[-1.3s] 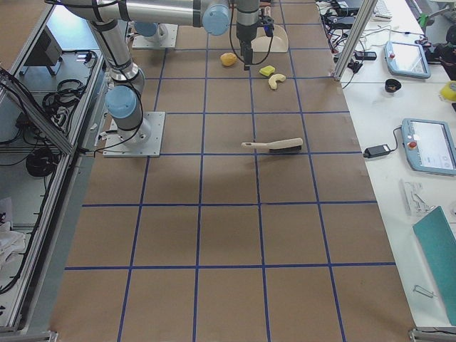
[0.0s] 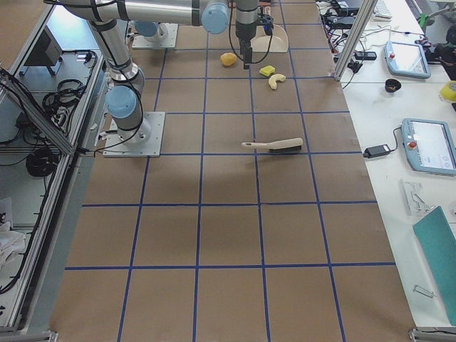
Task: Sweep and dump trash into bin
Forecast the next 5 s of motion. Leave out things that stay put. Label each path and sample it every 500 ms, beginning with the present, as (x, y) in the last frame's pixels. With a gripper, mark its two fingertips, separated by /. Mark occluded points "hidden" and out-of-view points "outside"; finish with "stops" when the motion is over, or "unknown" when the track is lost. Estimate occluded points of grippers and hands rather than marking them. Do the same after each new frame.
robot's left gripper: outside outside outside outside outside outside (260, 3)/(275, 4) (265, 6)/(279, 5) (267, 15)/(280, 15) (264, 19)/(276, 20) (263, 18)/(275, 19)
robot's right gripper: (243, 55)/(246, 69) (243, 56)/(246, 69) (243, 55)/(246, 68) (245, 58)/(249, 72) (253, 85)/(261, 100) (260, 108)/(268, 124) (254, 121)/(261, 138) (251, 132)/(257, 148) (246, 137)/(251, 153) (249, 140)/(252, 155) (248, 141)/(250, 155)

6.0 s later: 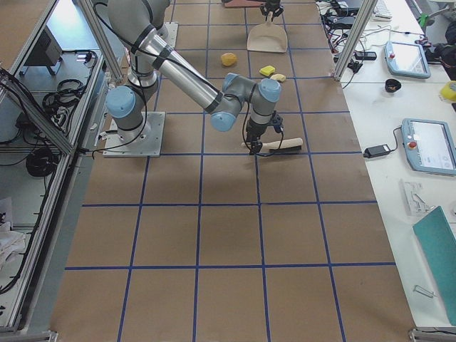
beige hand brush with black bristles: (275, 145) (275, 144) (276, 144) (276, 143) (279, 128) (281, 113) (273, 102) (264, 90) (263, 81) (261, 71) (257, 67)
beige dustpan: (267, 36) (271, 36) (275, 37) (279, 37) (278, 42) (276, 48) (276, 51) (276, 54) stops
yellow sponge piece: (267, 71) (267, 71) (267, 71) (267, 71) hidden hidden hidden (268, 72) (267, 67) (265, 62) (267, 57)
pale curved croissant piece: (276, 81) (276, 81) (276, 81) (276, 81) (276, 81) (276, 81) (276, 80) (276, 80) (277, 72) (278, 64) (279, 59)
robot's left gripper: (267, 21)/(271, 21) (269, 17)/(274, 17) (271, 13)/(276, 13) (274, 20)/(279, 20) (276, 27)/(281, 28) (273, 29)/(278, 30) (272, 33)/(277, 33) (271, 37)/(276, 37) (270, 39)/(275, 39) (268, 42)/(273, 42) (272, 43)/(278, 43)
robot's right gripper: (248, 143)/(251, 155) (248, 144)/(251, 154) (250, 145)/(252, 151) (251, 144)/(252, 149) (255, 135)/(256, 139) (257, 114)/(258, 118) (249, 97)/(249, 101) (241, 87)/(241, 90) (239, 78)/(239, 81) (241, 66)/(240, 69) (235, 61)/(234, 64)

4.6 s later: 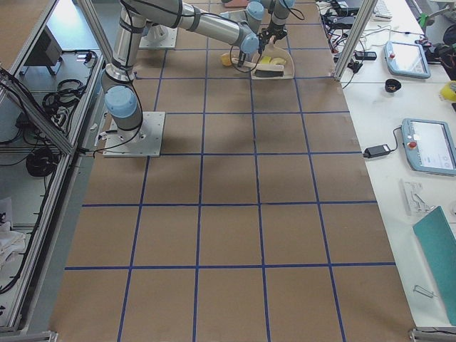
beige hand brush with black bristles: (261, 68) (256, 66) (248, 66) (238, 67) (228, 68) (221, 69) (217, 68) (215, 67) (213, 68) (213, 64) (215, 59)
beige dustpan: (273, 60) (275, 56) (272, 46) (266, 34) (259, 21) (246, 24) (237, 29) (235, 33) (236, 37) (235, 41) (234, 44)
yellow sponge piece: (265, 61) (267, 56) (264, 46) (259, 34) (253, 21) (240, 24) (231, 27) (229, 31) (229, 36) (228, 40) (227, 44)
pale curved croissant piece: (278, 62) (279, 58) (276, 49) (270, 37) (265, 25) (251, 27) (242, 31) (240, 34) (240, 39) (239, 43) (239, 46)
robot's left gripper: (268, 43)/(273, 43) (273, 41)/(278, 42) (273, 35)/(279, 35) (274, 20)/(280, 20) (262, 6)/(268, 6) (244, 9)/(250, 10) (234, 15)/(239, 16) (231, 13)/(236, 13) (231, 20)/(236, 20) (231, 25)/(236, 25) (231, 28)/(236, 28)
robot's right gripper: (240, 64)/(239, 67) (233, 61)/(233, 64) (228, 66)/(228, 68) (219, 63)/(219, 66) (205, 61)/(204, 64) (196, 62)/(195, 66) (194, 60)/(193, 63) (193, 59)/(192, 62) (192, 60)/(191, 63) (190, 57)/(189, 61) (197, 53)/(196, 56)

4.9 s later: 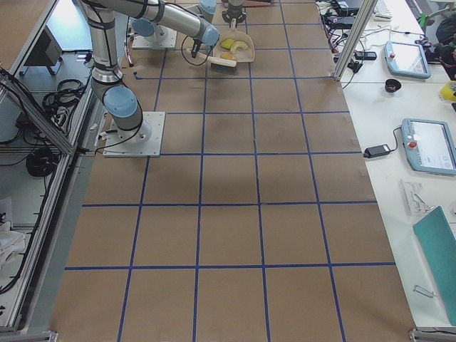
beige hand brush with black bristles: (214, 60) (218, 57) (221, 54) (229, 59) (236, 64) (246, 75) (260, 92) (273, 108) (276, 117) (278, 124) (276, 130)
beige dustpan: (234, 44) (234, 45) (234, 45) (242, 32) (250, 18) hidden hidden hidden hidden hidden hidden
orange bread roll: (227, 57) (231, 53) (236, 49) (243, 37) (249, 24) hidden hidden hidden hidden hidden hidden
yellow sponge piece: (227, 43) (228, 44) (229, 44) (236, 32) (243, 20) hidden hidden hidden hidden hidden hidden
pale curved croissant piece: (239, 46) (240, 47) (241, 47) (249, 35) (257, 22) hidden hidden hidden hidden hidden hidden
robot's left gripper: (231, 27)/(236, 28) (232, 29)/(237, 29) (234, 30)/(239, 31) (239, 26)/(244, 26) (248, 9)/(253, 9) outside outside outside outside outside outside
robot's right gripper: (195, 54)/(193, 57) (202, 47)/(201, 50) (197, 46)/(196, 49) (195, 46)/(194, 49) (207, 55)/(207, 58) (225, 76)/(225, 80) (240, 99)/(240, 102) (246, 108)/(246, 112) (253, 116)/(253, 120) (251, 124)/(251, 128) (249, 133)/(249, 137)

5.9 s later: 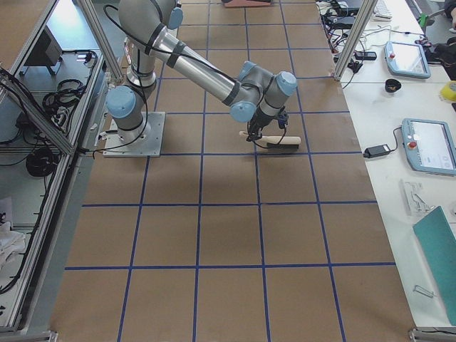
robot's right gripper: (248, 137)/(248, 141) (246, 137)/(247, 142) (247, 137)/(247, 142) (247, 139)/(247, 143) (247, 137)/(248, 144) (248, 132)/(249, 146) (248, 131)/(249, 146) (253, 124)/(254, 140) (255, 104)/(257, 119) (246, 83)/(248, 99) (242, 70)/(243, 87)

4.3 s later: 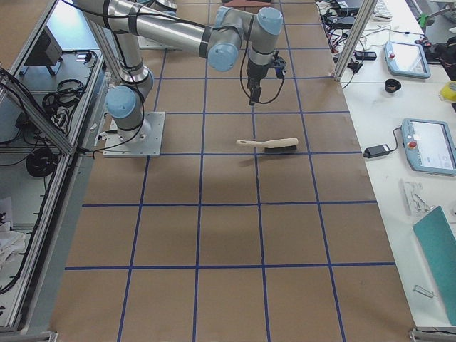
beige dustpan: hidden hidden hidden hidden hidden hidden hidden hidden hidden (277, 3) (282, 13)
robot's right gripper: (249, 90)/(251, 105) (243, 74)/(244, 91) (240, 60)/(241, 76) (236, 55)/(237, 69) (235, 52)/(236, 66) (236, 51)/(236, 66) (237, 51)/(238, 65) (238, 50)/(239, 65) stops

